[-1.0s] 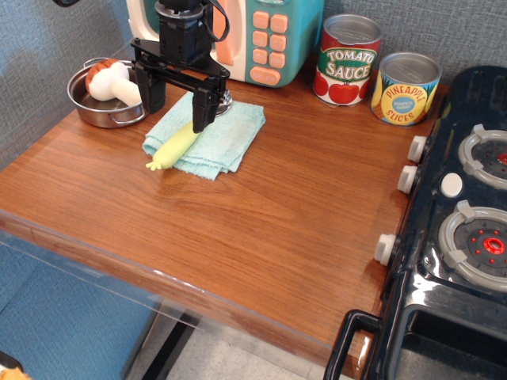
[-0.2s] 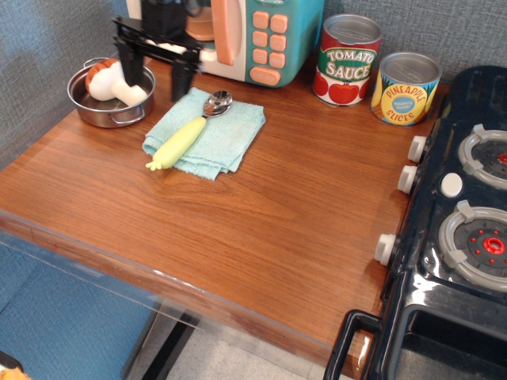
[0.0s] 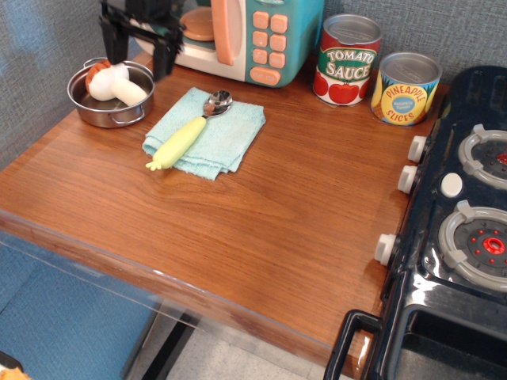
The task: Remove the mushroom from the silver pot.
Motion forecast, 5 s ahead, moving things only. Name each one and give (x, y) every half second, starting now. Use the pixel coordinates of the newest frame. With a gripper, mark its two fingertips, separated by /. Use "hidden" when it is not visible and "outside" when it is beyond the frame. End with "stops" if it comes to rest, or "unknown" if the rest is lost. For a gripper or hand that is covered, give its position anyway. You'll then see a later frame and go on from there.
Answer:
white and brown plush mushroom: (114, 84) (114, 84) (114, 85) (112, 79) (128, 47) (157, 53) (187, 60) (136, 60) (109, 114) (107, 63) (125, 103)
silver pot: (112, 93) (112, 93) (112, 93) (120, 88) (135, 77) (144, 85) (153, 94) (133, 101) (112, 122) (108, 91) (100, 115)
black robot gripper: (116, 63)/(161, 78) (87, 58)/(132, 74) (74, 70)/(116, 85) (80, 68)/(110, 80) (96, 40)/(118, 47) (128, 44)/(145, 50) (161, 47)/(173, 53) (111, 51)/(122, 56) (86, 93)/(97, 97) (96, 85)/(107, 89) (109, 85)/(118, 89)

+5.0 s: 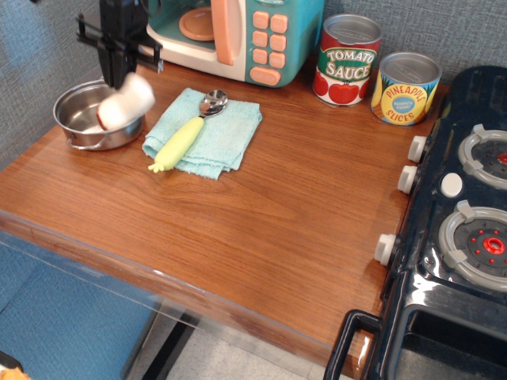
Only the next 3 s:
white and brown plush mushroom: (125, 103) (119, 110) (115, 115) (109, 113) (105, 112) (114, 89) (172, 49)
black robot gripper: (109, 85)/(118, 89) (102, 82)/(116, 87) (92, 92)/(124, 100) (89, 106)/(131, 118) (97, 112)/(116, 116) (102, 86)/(121, 91) (158, 44)/(177, 49)

